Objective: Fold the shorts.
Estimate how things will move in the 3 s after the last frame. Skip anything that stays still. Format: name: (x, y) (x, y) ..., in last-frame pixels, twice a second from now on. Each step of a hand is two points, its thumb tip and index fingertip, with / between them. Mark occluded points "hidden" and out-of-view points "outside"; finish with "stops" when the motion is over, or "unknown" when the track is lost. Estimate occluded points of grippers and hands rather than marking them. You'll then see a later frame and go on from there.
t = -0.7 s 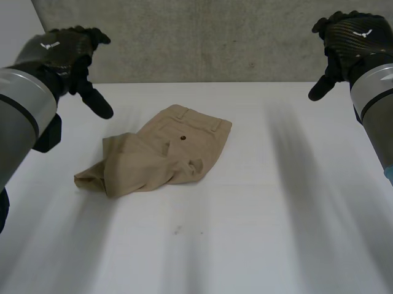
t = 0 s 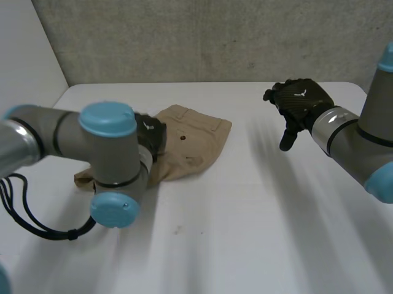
khaki shorts: (160, 151) (163, 120) (166, 89) (170, 71) (175, 103) (181, 135) (184, 154)
left black-gloved robot hand: (154, 161)/(164, 127) (124, 107)/(127, 82) (93, 53)/(91, 36) (74, 24)/(68, 10) (100, 92)/(100, 62) (125, 161)/(131, 114) (141, 202)/(150, 145)
right black-gloved robot hand: (284, 148)/(265, 98) (283, 97)/(274, 63) (281, 47)/(282, 28) (278, 18)/(285, 9) (273, 76)/(268, 54) (267, 134)/(250, 98) (264, 169)/(240, 125)

